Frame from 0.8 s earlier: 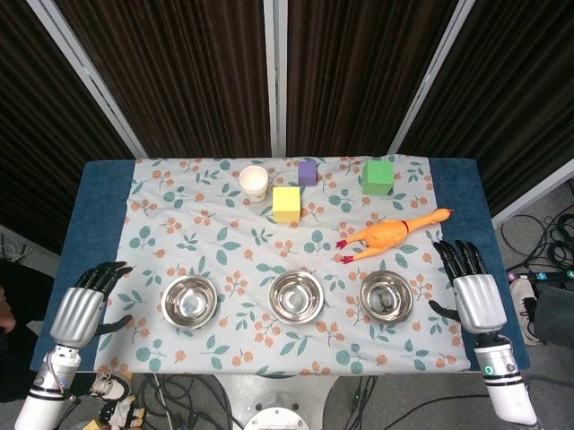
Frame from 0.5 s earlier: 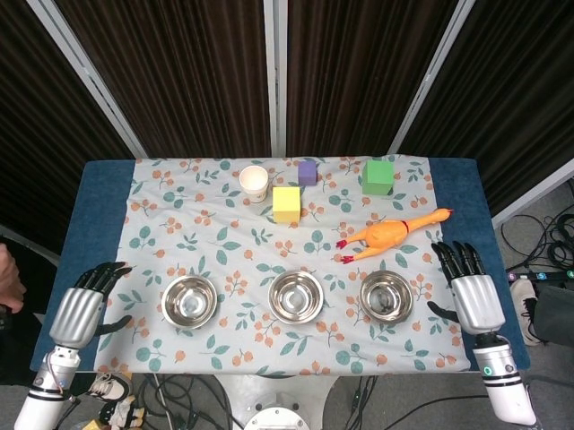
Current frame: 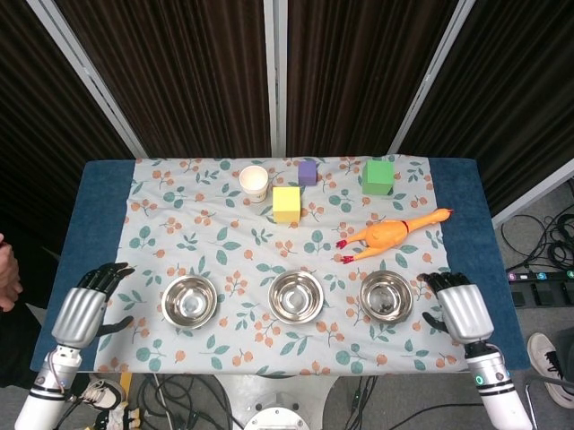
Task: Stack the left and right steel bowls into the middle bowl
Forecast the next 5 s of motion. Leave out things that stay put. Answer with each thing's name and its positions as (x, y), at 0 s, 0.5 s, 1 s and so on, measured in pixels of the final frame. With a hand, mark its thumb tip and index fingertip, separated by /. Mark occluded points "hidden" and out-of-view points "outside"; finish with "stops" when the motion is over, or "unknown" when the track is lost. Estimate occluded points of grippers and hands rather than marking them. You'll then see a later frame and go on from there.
steel bowl: (387, 297) (387, 297) (386, 297) (384, 291) (383, 288) (368, 283) (328, 280) (300, 288) (295, 296) stops
left robot hand: (133, 317)/(135, 270) (131, 318)/(134, 272) (129, 318)/(131, 272) (127, 318)/(128, 271) (126, 318)/(127, 271) (125, 316)/(124, 269) (119, 313)/(116, 265) (112, 311)/(108, 264) (119, 315)/(120, 268) (148, 330)/(162, 293) (171, 334)/(189, 310)
right robot hand: (423, 314)/(419, 276) (408, 322)/(400, 289) (397, 326)/(385, 297) (386, 319)/(376, 297) (380, 314)/(371, 296) (365, 309)/(354, 289) (326, 307)/(314, 286) (301, 312)/(289, 293) (317, 309)/(302, 282) (353, 283)/(338, 243) (371, 266)/(359, 224)

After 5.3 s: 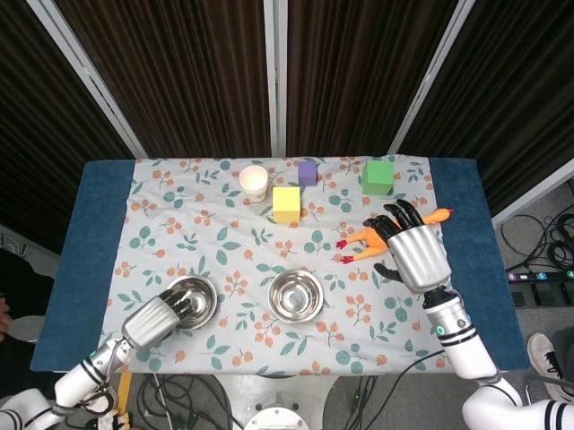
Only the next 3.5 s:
steel bowl: (189, 301) (191, 299) (202, 299) (206, 299) (233, 287) (291, 298) (300, 296) (298, 294)
left robot hand: (178, 330)/(193, 311) (183, 325)/(197, 306) (188, 325)/(200, 308) (191, 325)/(204, 306) (218, 313)/(233, 294) (274, 322)/(289, 306) (284, 313)/(299, 296) (219, 295)/(235, 266)
right robot hand: (375, 265)/(363, 223) (377, 264)/(365, 217) (384, 263)/(373, 210) (389, 262)/(379, 208) (397, 253)/(393, 195) (427, 243)/(436, 180) (431, 242)/(441, 180) (428, 259)/(431, 201)

